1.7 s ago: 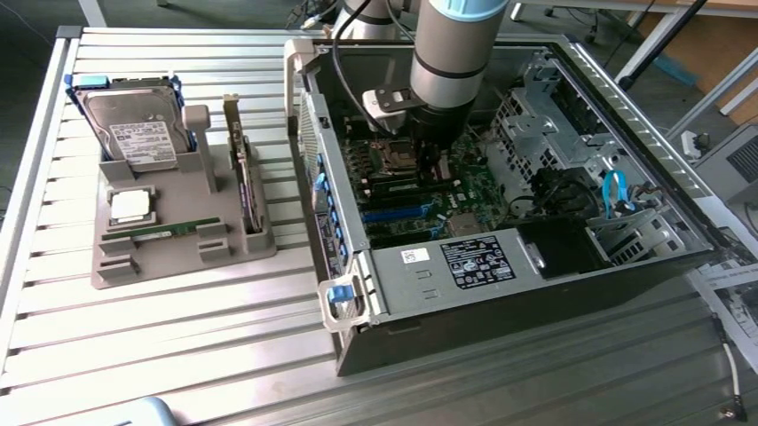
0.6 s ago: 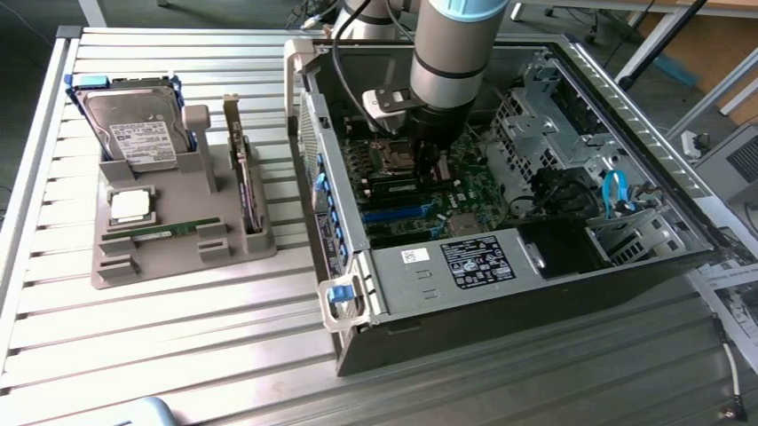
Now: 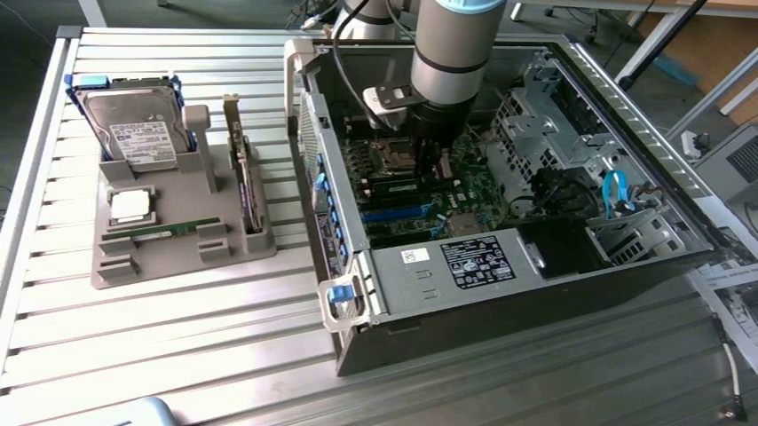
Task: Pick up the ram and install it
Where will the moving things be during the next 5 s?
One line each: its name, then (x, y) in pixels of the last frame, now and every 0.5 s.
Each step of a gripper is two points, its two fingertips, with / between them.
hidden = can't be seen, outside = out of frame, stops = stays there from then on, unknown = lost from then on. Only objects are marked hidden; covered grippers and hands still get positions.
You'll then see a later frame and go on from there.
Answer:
black robot gripper: (424, 182)/(422, 175) (425, 178)/(422, 170) (426, 174)/(423, 166) (426, 170)/(424, 162) (426, 170)/(423, 161) (422, 170)/(419, 161) (416, 170)/(413, 162) (421, 170)/(419, 161) (426, 169)/(424, 161) (431, 168)/(429, 160) (438, 168)/(436, 160)

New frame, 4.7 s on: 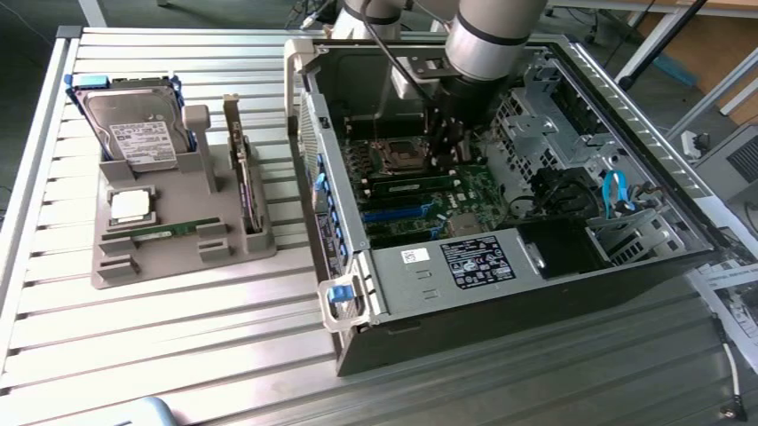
black robot gripper: (434, 168)/(431, 160) (441, 168)/(439, 159) (449, 167)/(447, 159) (457, 167)/(454, 159) (465, 166)/(463, 158) (475, 166)/(473, 157) stops

